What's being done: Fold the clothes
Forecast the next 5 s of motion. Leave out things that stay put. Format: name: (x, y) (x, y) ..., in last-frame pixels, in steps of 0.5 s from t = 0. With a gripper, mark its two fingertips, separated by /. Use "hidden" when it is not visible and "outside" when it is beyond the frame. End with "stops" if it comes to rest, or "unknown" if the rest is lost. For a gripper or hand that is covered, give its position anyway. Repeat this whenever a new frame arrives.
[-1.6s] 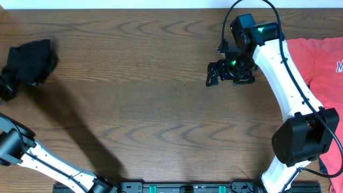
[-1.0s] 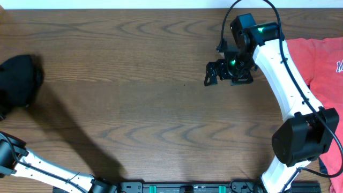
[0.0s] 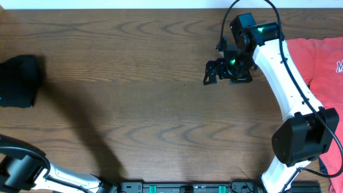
robot's left gripper: outside (13, 61)/(13, 60) (5, 76)/(5, 76) (21, 93)/(21, 92) (24, 93)/(24, 93) outside outside (41, 80)/(42, 80) (93, 109)/(94, 109) (92, 109)/(98, 110) (81, 105)/(117, 119)
robot's right gripper: (205, 82)/(229, 83) (205, 83)/(229, 83) (205, 83)/(229, 84) (206, 86)/(230, 86) (207, 88)/(231, 88) (210, 82)/(235, 80) (233, 62)/(266, 55) (292, 99)/(342, 93) (322, 143)/outside (333, 139)/outside (333, 139)/outside

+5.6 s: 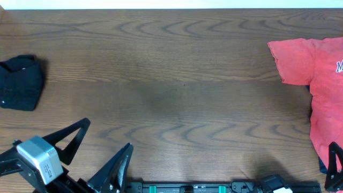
robot's left gripper: (89, 119)/(131, 144) (67, 118)/(116, 141) (53, 104)/(108, 132) (63, 83)/(111, 99) (70, 102)/(107, 102) (78, 115)/(108, 109) (85, 121)/(112, 114) stops
robot's right gripper: (333, 139)/outside (334, 139)/outside (334, 139)/outside (334, 139)/outside (334, 139)/outside (334, 139)/outside (334, 139)/outside (334, 139)/outside (334, 139)/outside outside outside

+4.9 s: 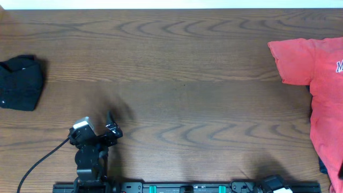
robot's right gripper: outside (309, 124)/outside (260, 124)/(297, 114) (247, 120)/(280, 110) (240, 113)/(270, 103) (237, 111)/(265, 102) (242, 111)/(270, 104) stops

